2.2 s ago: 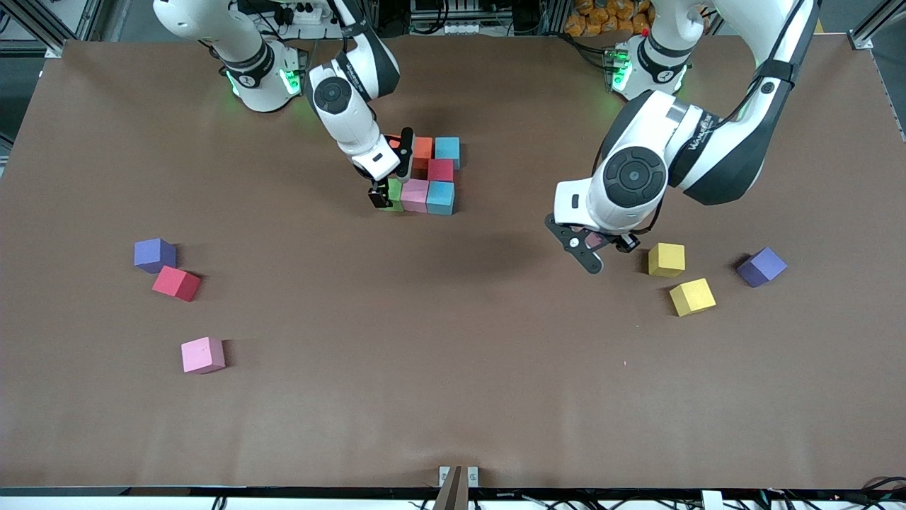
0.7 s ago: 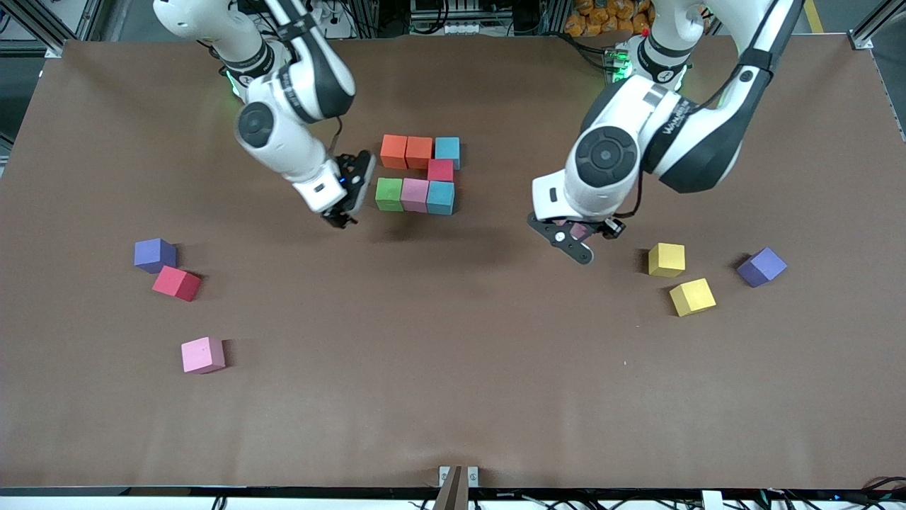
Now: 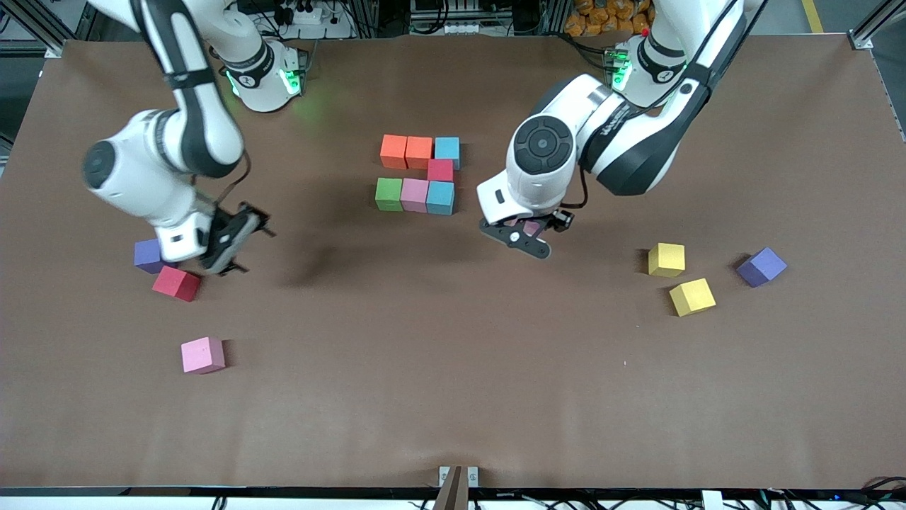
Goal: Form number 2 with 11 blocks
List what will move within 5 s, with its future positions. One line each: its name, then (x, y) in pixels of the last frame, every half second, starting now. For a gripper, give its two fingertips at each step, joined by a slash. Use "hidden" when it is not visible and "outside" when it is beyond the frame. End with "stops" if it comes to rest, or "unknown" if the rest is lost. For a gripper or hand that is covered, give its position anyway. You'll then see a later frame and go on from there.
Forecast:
pink block: (529, 225) (494, 223) (456, 216) (434, 216) (418, 226) (407, 224) (397, 218) stops
robot's left gripper: (518, 214)/(543, 225) (481, 216)/(507, 224) (444, 213)/(470, 218) (422, 212)/(447, 216) (404, 221)/(430, 224) (391, 216)/(415, 217) (384, 212)/(408, 213) (382, 214)/(406, 215) stops
robot's right gripper: (244, 269)/(270, 237) (177, 301)/(210, 273) (199, 313)/(235, 297) (204, 317)/(241, 305) (190, 322)/(228, 309) (193, 340)/(232, 324) (172, 350)/(212, 333) (183, 351)/(222, 337) (186, 352)/(225, 338) (187, 364)/(226, 350) (195, 368)/(223, 357)

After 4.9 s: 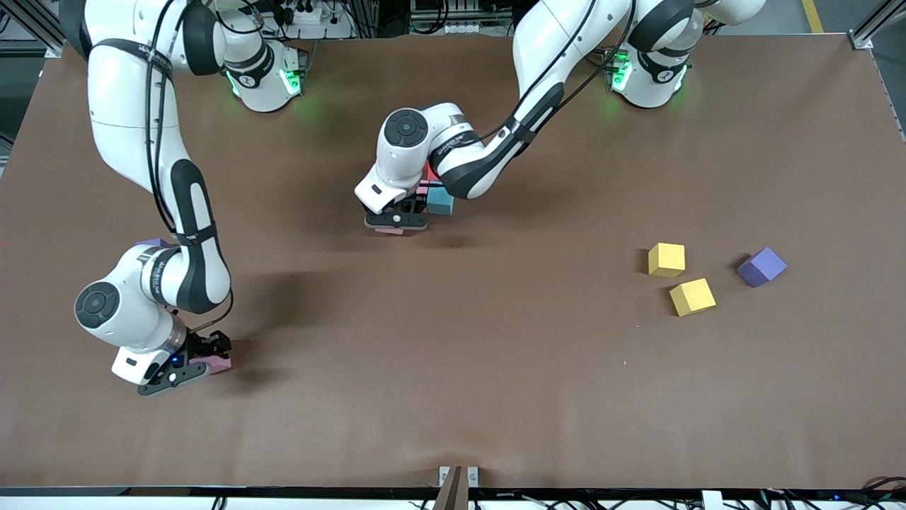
pink block: (211, 358) (211, 358) (216, 357) (229, 353) (240, 344) (244, 338) (249, 336) (272, 328) (300, 316) (329, 301) (358, 286)
robot's left gripper: (378, 215)/(401, 216) (379, 217)/(403, 218) (380, 215)/(403, 217) (379, 213)/(402, 215) (382, 214)/(405, 216) (374, 212)/(402, 215) (369, 214)/(405, 221) (371, 225)/(413, 231) (450, 230)/(497, 226) (573, 236)/(627, 234) (703, 205)/(764, 203)
robot's right gripper: (191, 368)/(225, 355) (197, 368)/(221, 359) (203, 366)/(226, 357) (216, 363)/(238, 354) (229, 354)/(252, 347) (234, 348)/(257, 341) (235, 346)/(258, 341) (258, 339)/(281, 335) (288, 323)/(312, 320) (320, 303)/(344, 303) (349, 284)/(372, 286)

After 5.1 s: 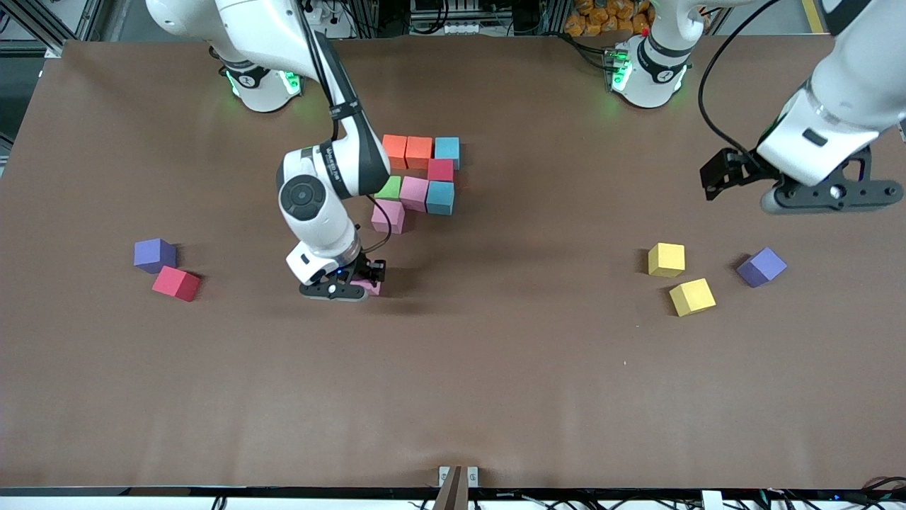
pink block: (365, 282) (384, 262) (379, 255) (379, 252) (381, 248) (384, 245) stops
robot's left gripper: (709, 197)/(771, 195) (713, 176)/(775, 173) (712, 166)/(772, 163) (714, 165)/(774, 161) (711, 165)/(769, 160) (704, 179)/(758, 174) (686, 205)/(735, 201) (680, 210)/(729, 206) (667, 238)/(711, 235) (668, 248)/(709, 250) (659, 252)/(698, 255)
robot's right gripper: (352, 282)/(374, 283) (373, 264)/(395, 265) (367, 258)/(388, 259) (366, 255)/(388, 256) (369, 252)/(390, 252) (372, 249)/(393, 249) (373, 246)/(394, 246) (371, 244)/(392, 244) (370, 244)/(392, 245) (368, 244)/(391, 244) (358, 240)/(394, 242)

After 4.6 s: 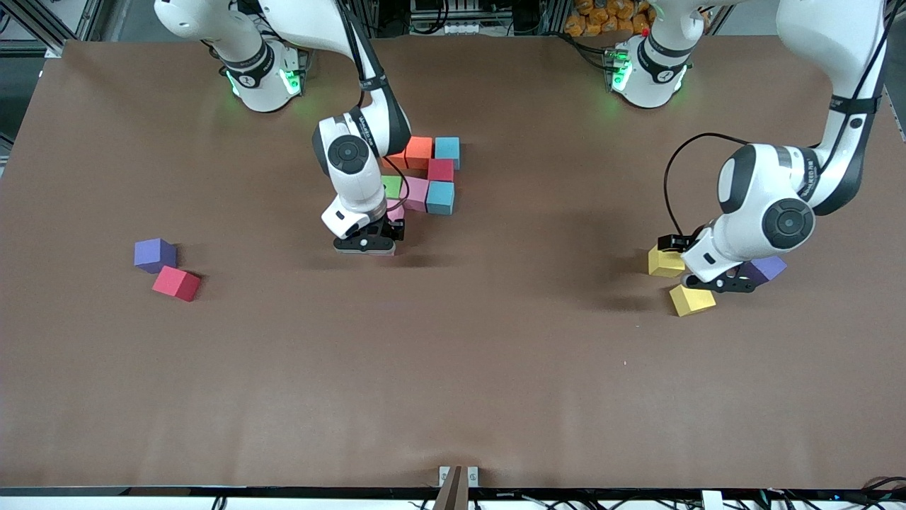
yellow block: (667, 259) (667, 259) (667, 259) (667, 260) (667, 260) (629, 252) (591, 243) (554, 235) (516, 234) (480, 234) (457, 236)
robot's left gripper: (665, 249)/(706, 252) (660, 253)/(698, 255) (658, 255)/(696, 257) (657, 254)/(692, 256) (659, 256)/(682, 258) (650, 258)/(673, 261) (602, 236)/(624, 244) (551, 217)/(569, 231) (506, 212)/(519, 228) (477, 220)/(487, 237) (456, 222)/(464, 239)
robot's right gripper: (366, 243)/(392, 244) (359, 240)/(394, 242) (359, 238)/(394, 242) (359, 234)/(394, 238) (327, 247)/(364, 249) (277, 269)/(315, 264) (220, 285)/(256, 269) (191, 287)/(219, 259) (165, 294)/(188, 260) (145, 293)/(167, 259) (158, 295)/(179, 262)

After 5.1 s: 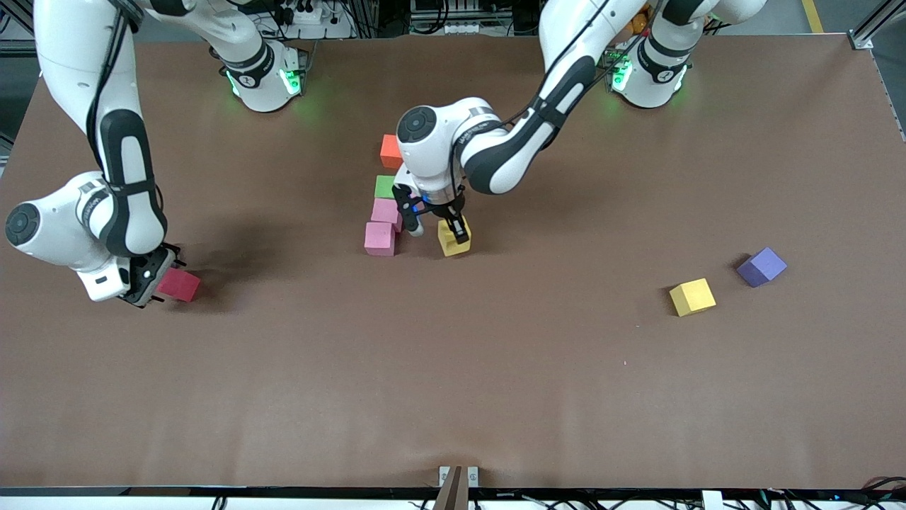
yellow block: (454, 237) (445, 233) (439, 232) (434, 234) (430, 235) (428, 234) (428, 236) (436, 238) (456, 243) (491, 254) (529, 266)
red block: (177, 283) (179, 286) (178, 289) (180, 293) (189, 297) (202, 303) (202, 303) (205, 302) (239, 299) (287, 295) (337, 291)
robot's left gripper: (453, 223)/(461, 240) (446, 220)/(450, 238) (439, 218)/(443, 236) (434, 221)/(438, 239) (432, 223)/(435, 242) (429, 221)/(432, 240) (429, 225)/(432, 243) (437, 226)/(441, 244) (453, 229)/(459, 249) (502, 246)/(512, 267) (543, 252)/(554, 275)
robot's right gripper: (162, 298)/(182, 266) (165, 306)/(185, 273) (170, 302)/(184, 279) (173, 302)/(185, 281) (186, 310)/(198, 288) (197, 314)/(210, 291) (197, 313)/(209, 291) (198, 312)/(211, 290) (231, 308)/(244, 287) (287, 306)/(298, 284) (334, 304)/(342, 279)

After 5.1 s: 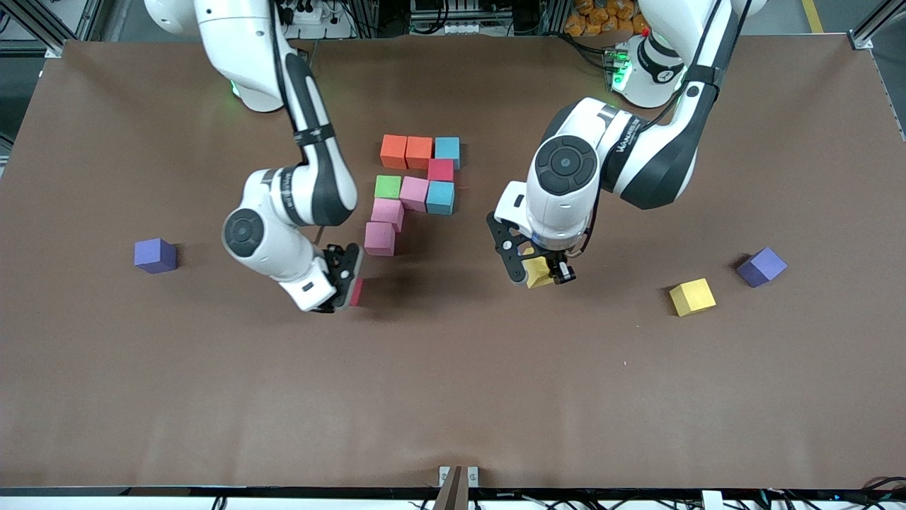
yellow block: (538, 269) (548, 262) (560, 259) (567, 256) (568, 254) (565, 252) (564, 251) (563, 249) (561, 246) stops
red block: (348, 290) (393, 268) (412, 254) (416, 250) (412, 248) (408, 246) stops
robot's left gripper: (542, 251)/(553, 274) (551, 245)/(561, 269) (563, 241)/(574, 264) (571, 236)/(583, 260) (571, 236)/(583, 259) (569, 235)/(581, 258) (568, 233)/(579, 257) (568, 232)/(579, 255) (569, 231)/(580, 254) (570, 227)/(581, 250) (557, 220)/(566, 244)
robot's right gripper: (342, 301)/(349, 276) (391, 277)/(395, 252) (408, 265)/(411, 241) (420, 259)/(423, 236) (413, 257)/(416, 234) (410, 256)/(413, 234) (408, 253)/(411, 231) (406, 253)/(409, 230) (404, 257)/(409, 223) (406, 249)/(411, 214) (376, 256)/(385, 219)

